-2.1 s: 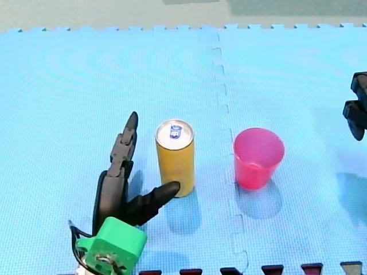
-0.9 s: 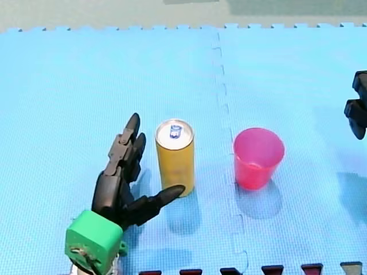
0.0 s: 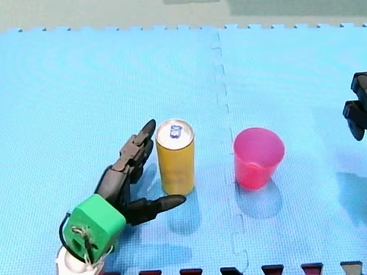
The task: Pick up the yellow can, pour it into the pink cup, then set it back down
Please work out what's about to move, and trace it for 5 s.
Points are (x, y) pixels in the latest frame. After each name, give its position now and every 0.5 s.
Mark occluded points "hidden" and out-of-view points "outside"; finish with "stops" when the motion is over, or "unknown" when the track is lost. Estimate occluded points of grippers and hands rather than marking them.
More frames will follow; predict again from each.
yellow can: (175, 158) (175, 158) (181, 156) (189, 158) (193, 157) (187, 145) (179, 99) (175, 62) (178, 43) (181, 35) (192, 44)
robot's left hand: (167, 165) (173, 158) (189, 147) (207, 147) (208, 157) (199, 148) (191, 82) (192, 59) (191, 41) (191, 41) (197, 48)
robot's right hand: (352, 115) (352, 115) (352, 115) (353, 113) (353, 113) (353, 115) (349, 116) (347, 118) (344, 118) (341, 118) (340, 119)

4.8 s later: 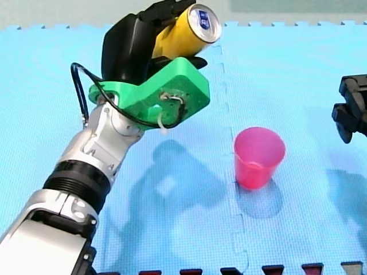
yellow can: (185, 38) (206, 56) (214, 68) (220, 90) (218, 94) (210, 89) (213, 75) (218, 78) (216, 79) (207, 81) (192, 87)
robot's left hand: (192, 44) (212, 59) (222, 70) (226, 97) (224, 97) (215, 96) (218, 81) (223, 84) (222, 85) (214, 86) (203, 84)

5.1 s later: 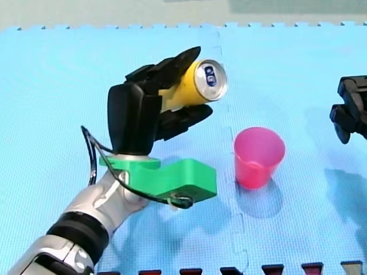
yellow can: (190, 88) (189, 105) (174, 114) (168, 127) (169, 134) (172, 152) (171, 154) (167, 159) (165, 160) (169, 159) (169, 159)
robot's left hand: (197, 86) (202, 106) (190, 106) (184, 120) (187, 127) (184, 146) (185, 150) (185, 157) (182, 159) (175, 161) (165, 162)
robot's right hand: (338, 119) (338, 119) (341, 119) (343, 120) (343, 120) (344, 120) (345, 120) (347, 119) stops

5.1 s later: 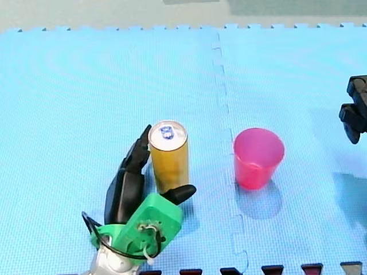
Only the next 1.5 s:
robot's left hand: (164, 162) (157, 161) (144, 159) (148, 161)

